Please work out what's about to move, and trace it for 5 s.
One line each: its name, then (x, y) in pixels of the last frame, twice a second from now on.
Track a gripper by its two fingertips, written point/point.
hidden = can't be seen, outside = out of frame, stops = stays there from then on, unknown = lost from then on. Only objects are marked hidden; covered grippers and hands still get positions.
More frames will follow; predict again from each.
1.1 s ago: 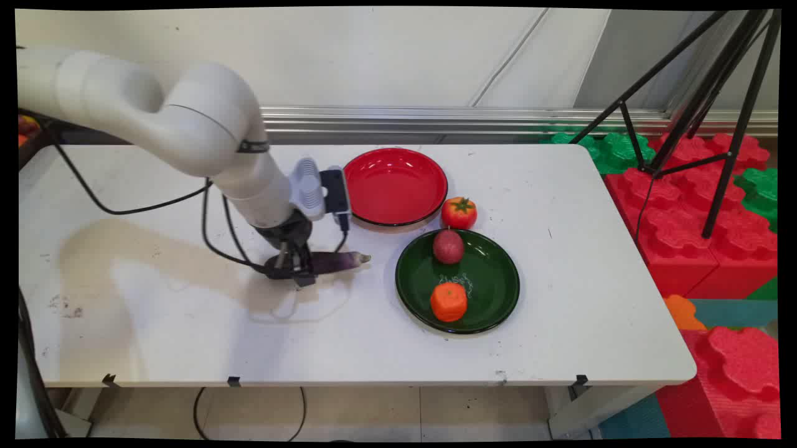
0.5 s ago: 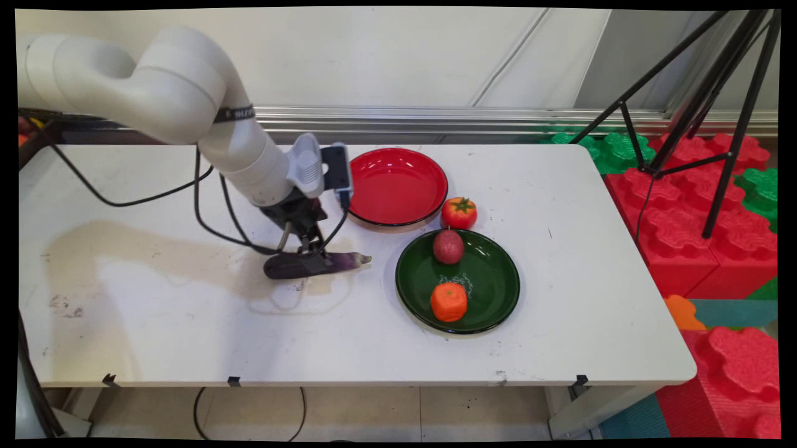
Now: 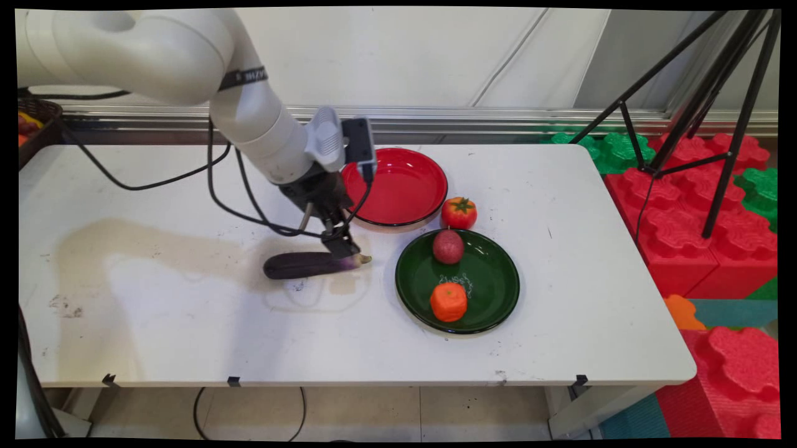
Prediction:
orange fruit: (448, 301) (448, 301) (448, 301) (448, 301) (448, 301) (449, 300) (452, 289) (448, 262) (409, 249) (363, 262) (336, 284)
robot gripper: (350, 255)/(342, 223) (389, 257)/(380, 224) (414, 275)/(404, 241) (436, 297)/(425, 261) (450, 314)/(439, 278) (453, 315)/(444, 284) (457, 303)/(448, 276) (451, 275)/(443, 250) (409, 261)/(402, 236) (362, 275)/(357, 249) (332, 299)/(330, 272)

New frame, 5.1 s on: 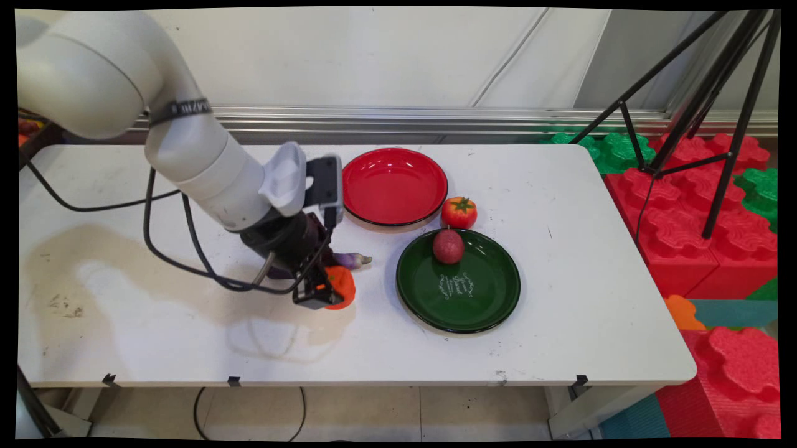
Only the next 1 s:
orange fruit: (333, 287) (339, 297) (342, 302)
robot gripper: (327, 302)/(326, 275) (333, 313)/(333, 285) (336, 319)/(336, 291)

